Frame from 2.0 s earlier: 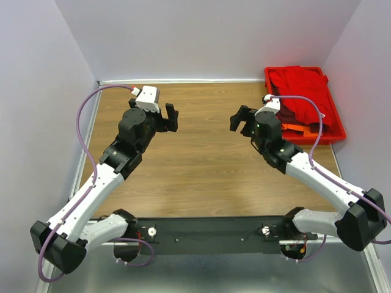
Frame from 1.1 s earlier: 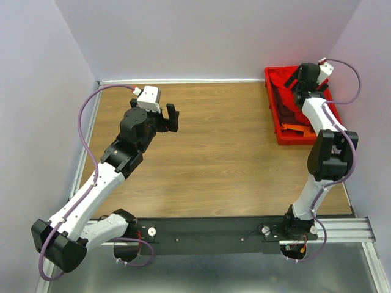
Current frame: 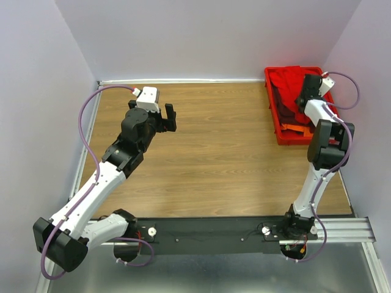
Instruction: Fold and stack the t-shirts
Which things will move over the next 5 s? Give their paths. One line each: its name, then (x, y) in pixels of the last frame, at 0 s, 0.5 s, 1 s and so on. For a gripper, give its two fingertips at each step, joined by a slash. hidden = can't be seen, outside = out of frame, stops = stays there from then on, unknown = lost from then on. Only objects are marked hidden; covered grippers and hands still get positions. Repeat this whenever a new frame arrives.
bright red t-shirt: (302, 95) (302, 93) (286, 89) (201, 83) (181, 105) (197, 119) (197, 119) (197, 119) (197, 120) (196, 122) (196, 124)
robot's left gripper: (153, 109)/(174, 112) (153, 110)/(174, 112) (152, 109)/(174, 112) (142, 108)/(163, 108) (140, 107)/(161, 106) (150, 127)/(163, 122) (150, 134)/(161, 126) (149, 138)/(159, 130) (153, 139)/(161, 133) stops
robot's right gripper: (302, 103)/(305, 106) (309, 92)/(309, 92) (298, 58)/(298, 58) (211, 29)/(211, 29) (235, 82)/(238, 83) (221, 120)/(233, 123) (189, 127)/(198, 127) (182, 134)/(189, 133) (189, 127)/(189, 127) (197, 114)/(197, 114) (240, 115)/(240, 115)

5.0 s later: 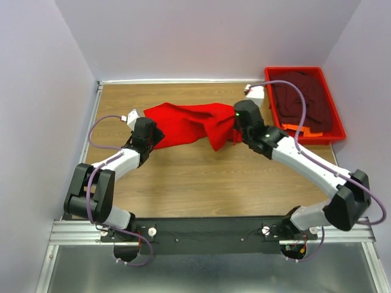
bright red t-shirt: (195, 124) (203, 127) (211, 130) (211, 130) (211, 130) (209, 130) (203, 130) (202, 130) (203, 129) stops
robot's left gripper: (154, 136)/(161, 131) (153, 135)/(160, 130) (147, 145)/(154, 139) (147, 150)/(154, 144) (152, 142)/(152, 142) (142, 132)/(142, 132) (131, 133)/(131, 133) (134, 136)/(134, 136) (135, 137)/(135, 137) (136, 136)/(136, 136) (137, 135)/(137, 135)
robot's right gripper: (241, 115)/(241, 115) (258, 125)/(265, 127) (254, 125)/(264, 127) (251, 126)/(262, 129) (252, 131)/(262, 134) (252, 139)/(262, 142) (247, 139)/(257, 142) (244, 138)/(247, 139) (245, 89)/(245, 89) (251, 85)/(265, 89) (255, 140)/(265, 143)

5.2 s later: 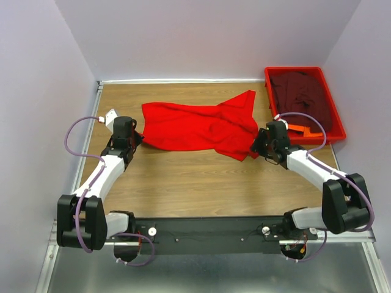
bright red t-shirt: (205, 126) (205, 126) (206, 123) (208, 107) (198, 96) (192, 96) (194, 66) (203, 69) (200, 112) (200, 118) (200, 123)
robot's left gripper: (138, 135)/(138, 135) (138, 135)/(138, 135) (137, 135)/(137, 135) (119, 87)/(119, 87) (74, 65)/(74, 65) (111, 45)/(111, 45) outside (125, 76)/(125, 76) (129, 120)/(129, 120) (126, 138)/(126, 138) (129, 146)/(129, 146)
robot's right gripper: (251, 147)/(261, 151) (247, 148)/(256, 152) (248, 145)/(248, 145) (265, 70)/(265, 70) (312, 28)/(312, 28) (252, 16)/(252, 16) outside (249, 75)/(249, 75) (248, 130)/(248, 130) (252, 150)/(252, 150) (250, 158)/(250, 158)

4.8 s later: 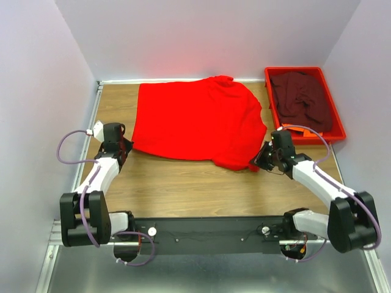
bright red t-shirt: (200, 122) (200, 123) (200, 125) (200, 123) (200, 118) (200, 116) (200, 114) stops
robot's left gripper: (128, 144)/(128, 144) (129, 146)/(129, 146) (128, 146)/(128, 146) (129, 141)/(129, 141) (131, 127)/(131, 127) (132, 128)/(132, 128) (132, 124)/(132, 124) (132, 119)/(132, 119) (133, 121)/(133, 121) stops
robot's right gripper: (251, 161)/(251, 161) (248, 161)/(248, 161) (243, 175)/(243, 175) (242, 153)/(242, 153) (242, 138)/(242, 138) (245, 129)/(245, 129) (250, 126)/(250, 126) (250, 125)/(250, 125) (247, 121)/(247, 121) (245, 117)/(245, 117) (242, 113)/(242, 113)

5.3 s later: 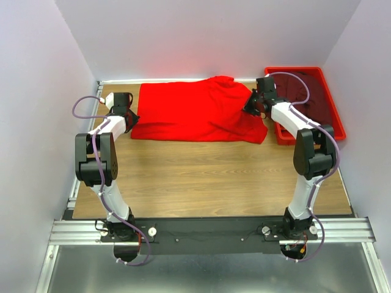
robot's left gripper: (133, 122)/(133, 122) (132, 122)/(132, 122) (130, 121)/(130, 121) (132, 118)/(132, 118) (122, 124)/(130, 116) (131, 145)/(138, 138) (133, 136)/(136, 131) (132, 139)/(135, 135) (133, 136)/(133, 136) stops
robot's right gripper: (243, 110)/(243, 110) (243, 112)/(243, 112) (243, 113)/(243, 113) (245, 115)/(245, 115) (240, 106)/(251, 111) (245, 130)/(254, 135) (246, 134)/(254, 139) (249, 134)/(257, 139) (250, 135)/(259, 140) (252, 135)/(261, 140) (257, 136)/(257, 136)

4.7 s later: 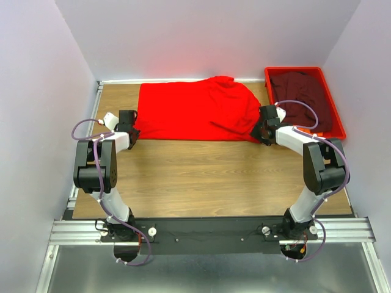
bright red t-shirt: (199, 112) (197, 113) (195, 118) (194, 128) (194, 131) stops
robot's left gripper: (133, 137)/(133, 137) (129, 136)/(129, 136) (121, 148)/(121, 148) (118, 161)/(118, 161) (110, 145)/(119, 134) (131, 123)/(145, 117) (133, 117)/(147, 113) (135, 121)/(149, 119) (137, 121)/(151, 119) (141, 122)/(155, 121) (171, 123)/(184, 123)
robot's right gripper: (253, 135)/(260, 139) (258, 136)/(258, 136) (260, 144)/(260, 144) (260, 161)/(262, 161) (250, 146)/(255, 148) (235, 154)/(242, 157) (233, 155)/(238, 157) (230, 146)/(230, 146) (221, 130)/(221, 130) (218, 124)/(219, 125) (218, 112)/(221, 113)

